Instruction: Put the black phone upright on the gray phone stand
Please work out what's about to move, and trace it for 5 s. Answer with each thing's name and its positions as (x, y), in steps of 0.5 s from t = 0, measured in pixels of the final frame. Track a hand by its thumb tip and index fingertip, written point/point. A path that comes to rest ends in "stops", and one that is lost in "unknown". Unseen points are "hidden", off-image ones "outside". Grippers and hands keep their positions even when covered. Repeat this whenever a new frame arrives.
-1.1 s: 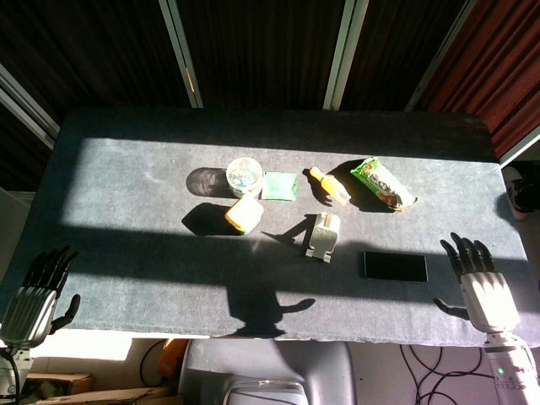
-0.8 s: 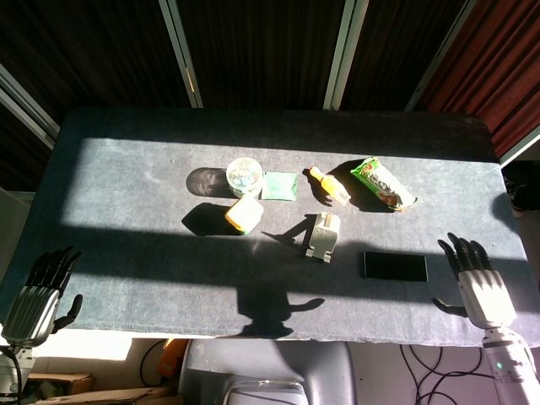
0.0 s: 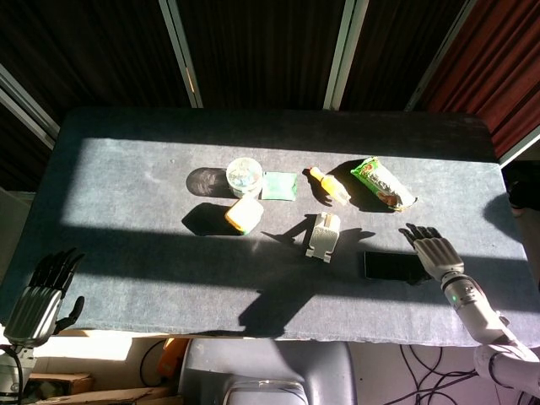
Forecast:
black phone: (396, 267) (396, 267) (396, 267) (396, 266) (396, 266) (397, 266) (397, 267) (395, 265) (396, 262) (401, 239) (380, 212)
right robot hand: (408, 282)/(400, 230) (395, 285)/(386, 246) (391, 284)/(384, 250) (390, 284)/(384, 250) (390, 283)/(385, 249) (389, 283)/(386, 249) (389, 283)/(389, 249) (388, 282)/(388, 247) (387, 278)/(389, 244) (393, 251)/(384, 225) (377, 197)/(344, 218)

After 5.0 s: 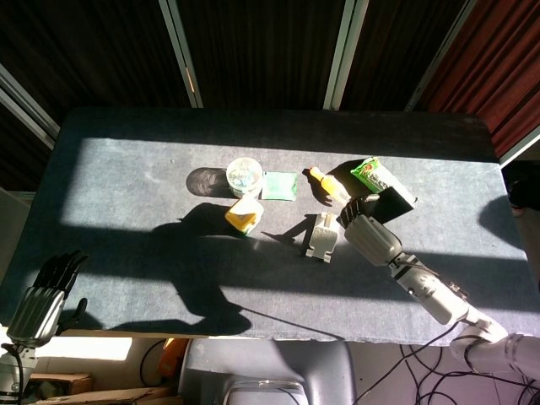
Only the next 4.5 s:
black phone: (380, 212) (353, 217) (338, 225) (338, 231) (336, 232) (334, 233) (333, 231) (332, 227) (328, 226) (324, 225)
right robot hand: (377, 197)/(344, 218) (356, 214)/(324, 220) (354, 238)/(316, 221) (354, 243)/(317, 225) (351, 245)/(315, 226) (349, 246)/(313, 227) (348, 243)/(311, 224) (347, 241)/(308, 219) (345, 240)/(307, 216) (343, 244)/(305, 213)

